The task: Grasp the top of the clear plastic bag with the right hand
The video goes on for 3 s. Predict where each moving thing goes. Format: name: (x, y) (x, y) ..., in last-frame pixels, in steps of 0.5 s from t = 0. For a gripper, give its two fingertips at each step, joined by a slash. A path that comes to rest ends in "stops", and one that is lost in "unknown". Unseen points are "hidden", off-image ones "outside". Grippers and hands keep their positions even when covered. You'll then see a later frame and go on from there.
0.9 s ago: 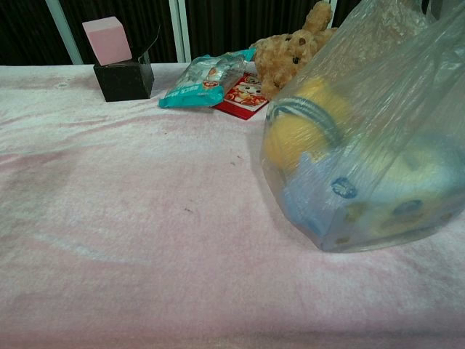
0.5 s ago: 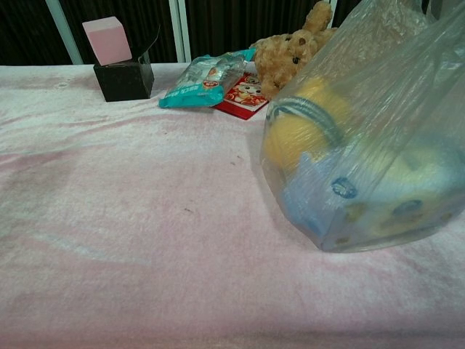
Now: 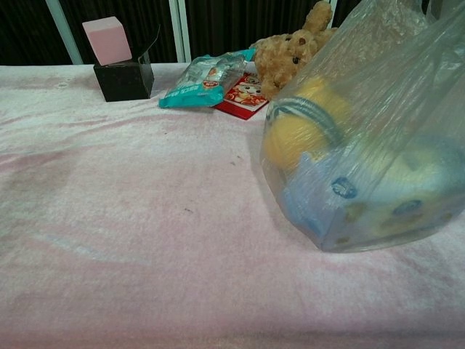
clear plastic bag with items: (378, 138) (378, 138) (377, 137) (377, 136) (376, 135) (370, 126) (372, 124)
right gripper: (424, 12)/(437, 17) (424, 12)/(436, 16) (417, 9)/(427, 11) (393, 13)/(399, 15) (366, 4)/(370, 7) outside outside

